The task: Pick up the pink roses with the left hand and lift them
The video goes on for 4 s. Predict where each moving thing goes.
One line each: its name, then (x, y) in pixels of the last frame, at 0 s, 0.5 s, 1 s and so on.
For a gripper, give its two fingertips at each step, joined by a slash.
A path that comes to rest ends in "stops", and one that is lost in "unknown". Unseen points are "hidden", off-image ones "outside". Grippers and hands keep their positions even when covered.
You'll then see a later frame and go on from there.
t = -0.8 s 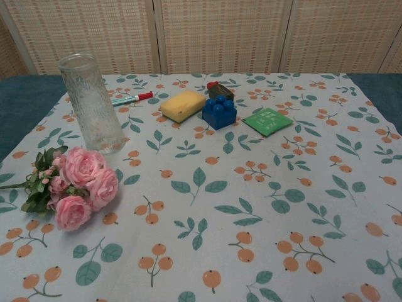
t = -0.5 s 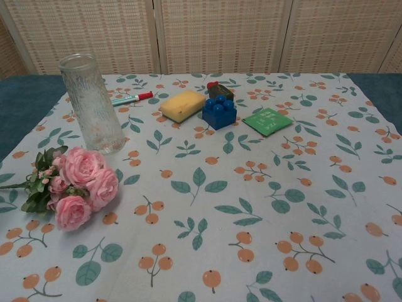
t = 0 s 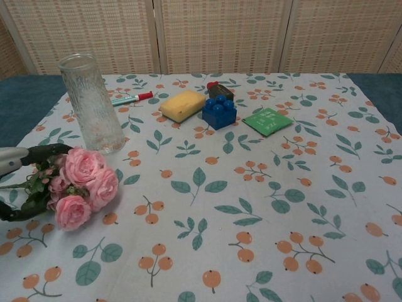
pink rose bouquet: (68, 187) (68, 178) (62, 160) (9, 48) (53, 23) (80, 8) (80, 10) (85, 23) (64, 35)
black robot gripper: (72, 150)/(50, 196) (88, 147)/(58, 197) (72, 130)/(62, 146) outside outside outside outside (89, 14)/(95, 20) (58, 40)/(71, 48)

